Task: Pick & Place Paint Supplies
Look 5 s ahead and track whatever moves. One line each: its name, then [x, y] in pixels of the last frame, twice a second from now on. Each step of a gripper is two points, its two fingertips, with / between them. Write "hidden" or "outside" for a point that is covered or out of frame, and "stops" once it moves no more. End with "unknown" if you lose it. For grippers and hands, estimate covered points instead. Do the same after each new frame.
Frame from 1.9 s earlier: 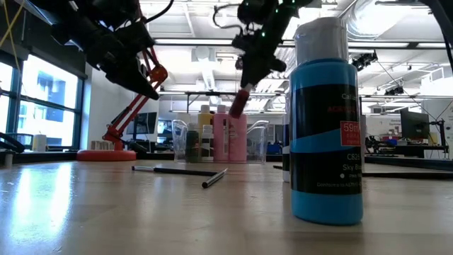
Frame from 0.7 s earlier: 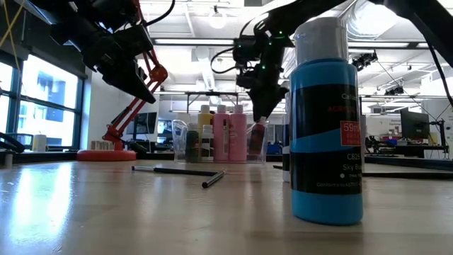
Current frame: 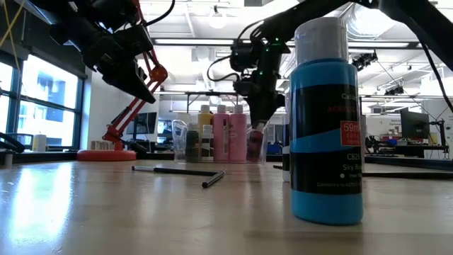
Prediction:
robot's left gripper: [153, 102]/[153, 102] [153, 102]/[153, 102] [153, 102]/[153, 102] [150, 104]/[150, 104] [150, 104]/[150, 104] [154, 100]/[154, 100] [171, 83]/[171, 83] stops
robot's right gripper: [255, 130]/[260, 132] [250, 131]/[257, 132] [251, 126]/[258, 128] [253, 82]/[260, 88] [288, 47]/[290, 55] [309, 59]/[311, 63] [340, 102]/[344, 107] [332, 99]/[335, 105] [324, 89]/[323, 97] [304, 68]/[298, 77] [337, 64]/[338, 81]

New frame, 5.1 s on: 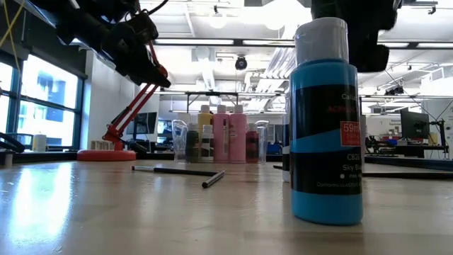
robot's left gripper: [169, 86]/[169, 86] [160, 95]/[160, 95] stops
robot's right gripper: [337, 57]/[339, 74] outside outside outside outside outside outside outside outside outside outside

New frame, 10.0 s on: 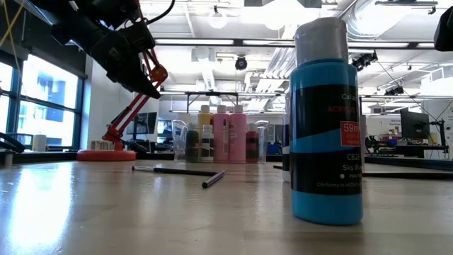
dark blue paint bottle: hidden hidden [357, 51] [328, 52] [280, 53] [249, 61] [244, 80] [241, 98] [245, 110] [250, 122] [258, 132]
robot's right gripper: outside outside [400, 19]/[398, 37] [307, 26]/[309, 38] [263, 33]/[266, 41] [249, 33]/[252, 39] [244, 70]/[247, 74] [242, 79]/[245, 82] [250, 85]/[254, 88] [251, 109]/[255, 110] [256, 117]/[260, 118]

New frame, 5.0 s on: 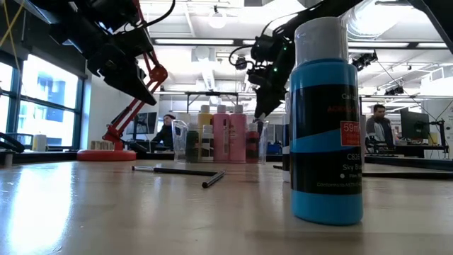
dark blue paint bottle: [258, 132] [258, 140] [258, 140] [257, 140] [256, 141] hidden hidden hidden hidden hidden hidden
robot's right gripper: [256, 117]/[260, 118] [255, 127]/[258, 128] [255, 127]/[259, 128] [254, 127]/[258, 128] [252, 126]/[258, 128] [253, 119]/[260, 121] [266, 78]/[271, 83] [287, 73]/[287, 73] [283, 75]/[283, 75] [283, 42]/[283, 42] [282, 43]/[282, 44]

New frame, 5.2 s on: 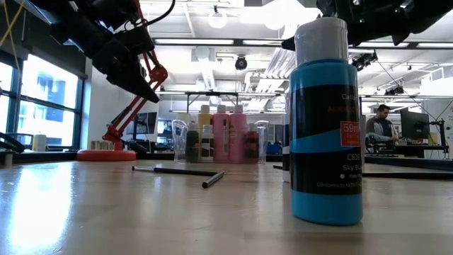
robot's left gripper: [157, 101]/[157, 101] [158, 100]/[158, 100] [161, 98]/[161, 98] [177, 75]/[177, 75] [196, 72]/[196, 72] [221, 71]/[221, 71] [258, 83]/[256, 82] [265, 85]/[250, 80] [270, 81]/[258, 74] [287, 112]/[277, 105] [291, 109]/[279, 101]
robot's right gripper: [281, 45]/[281, 45] [281, 44]/[281, 44] [281, 44]/[281, 44] [283, 48]/[283, 48] [304, 51]/[304, 51] [326, 38]/[326, 38] [326, 38]/[326, 38] [326, 37]/[326, 37] [328, 35]/[327, 35] stops

